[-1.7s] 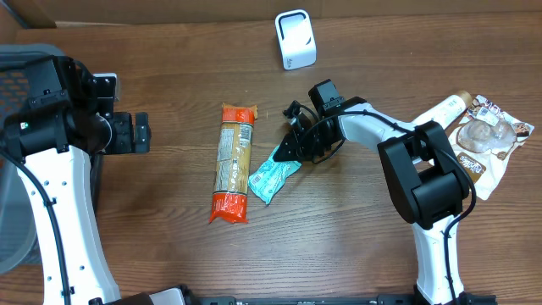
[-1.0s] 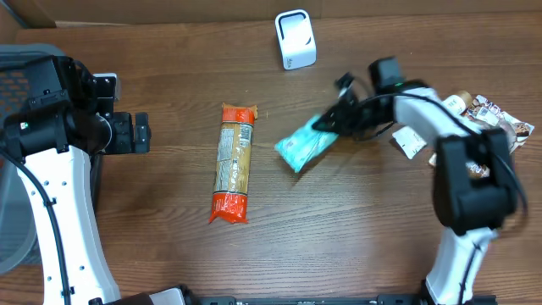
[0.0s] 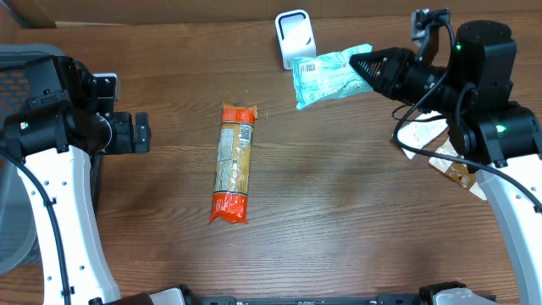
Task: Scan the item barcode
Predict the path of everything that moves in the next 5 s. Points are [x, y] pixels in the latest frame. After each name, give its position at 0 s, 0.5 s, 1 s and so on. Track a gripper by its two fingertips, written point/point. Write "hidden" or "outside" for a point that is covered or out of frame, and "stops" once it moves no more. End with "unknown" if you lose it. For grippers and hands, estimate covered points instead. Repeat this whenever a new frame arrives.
teal wipes packet: [333, 76] [346, 66] hidden hidden [303, 10] [302, 13] [299, 19] [333, 51] [390, 97] [438, 139] [438, 162]
right gripper: [350, 61]/[350, 58] [362, 53]/[362, 49] outside outside [298, 5]/[302, 5] [296, 7]/[301, 7] [297, 12]/[301, 12] [339, 38]/[341, 36] [404, 76]/[402, 72] [452, 110]/[448, 103] [461, 101]/[449, 91]

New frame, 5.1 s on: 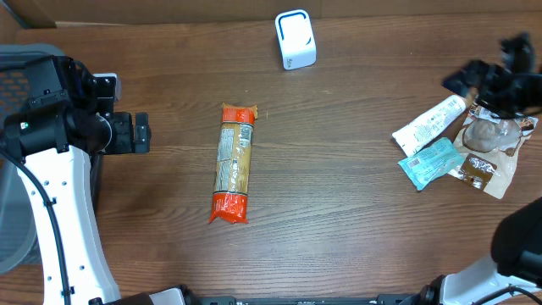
spaghetti pack with orange ends: [234, 164] [234, 164] [234, 164] [234, 164] [237, 165] [258, 173] [315, 142] [310, 153] stops
right gripper: [457, 93]/[443, 83] [305, 100]/[281, 83] [240, 137]/[238, 110] [236, 153]/[243, 118] [236, 167]/[249, 129] [261, 171]/[258, 152] [301, 157]/[312, 141] [283, 180]/[292, 144] [304, 163]/[305, 114] [305, 165]/[305, 116] [302, 171]/[300, 123]

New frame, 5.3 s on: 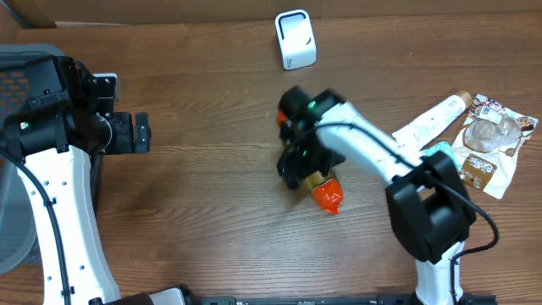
spaghetti pack with orange ends: [310, 153] [316, 152] [317, 152] [315, 153] [311, 152] [305, 138] [299, 125] [299, 120] [306, 113] [320, 79] [320, 36]
right gripper: [290, 185]/[285, 142] [310, 183]/[313, 148] [313, 171]/[317, 119] [311, 173]/[316, 119] [305, 174]/[311, 122] [301, 161]/[309, 124] [296, 149]/[308, 127] [296, 154]/[306, 141] [301, 151]/[311, 143] [315, 97]/[326, 92] [324, 43]/[336, 36]

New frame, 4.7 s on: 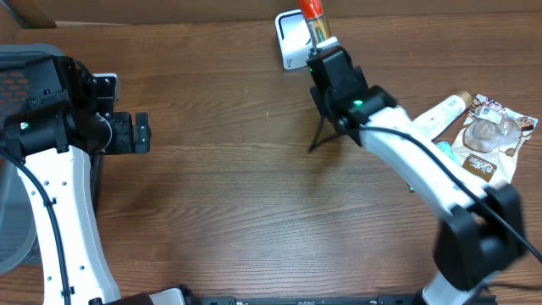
spaghetti pack with orange ends: [325, 51] [317, 25] [335, 37] [328, 17] [321, 28] [321, 27] [329, 18] [338, 16] [401, 41] [477, 94] [464, 152]
right gripper: [321, 53]/[333, 51] [325, 37]/[339, 26] [342, 47]/[357, 37] [337, 27]/[350, 15] [330, 35]/[344, 25] [330, 34]/[345, 24] [337, 28]/[351, 17] [340, 23]/[354, 14] [395, 50]/[407, 45] [459, 107]/[467, 105] [446, 152]/[451, 163]

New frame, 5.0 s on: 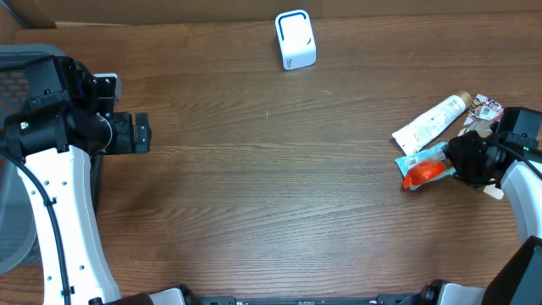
left gripper: [142, 115]/[142, 150] [142, 115]/[142, 150] [142, 115]/[142, 150] [142, 115]/[142, 150] [142, 115]/[142, 150] [142, 115]/[142, 150] [142, 115]/[142, 150] [142, 115]/[142, 150] [142, 115]/[142, 150] [155, 139]/[154, 174] [157, 162]/[187, 184]
right gripper: [446, 152]/[451, 163] [458, 145]/[475, 136] [447, 166]/[462, 162] [441, 156]/[464, 154] [423, 154]/[480, 151] [412, 161]/[466, 156] [400, 169]/[453, 162] [393, 173]/[444, 165] stops

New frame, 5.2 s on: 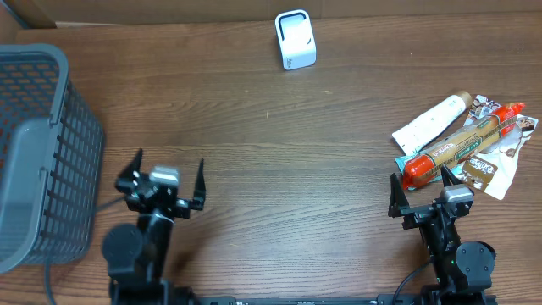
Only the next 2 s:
left gripper: [141, 149]/[202, 158] [153, 163]/[210, 173] [160, 172]/[214, 181] stops

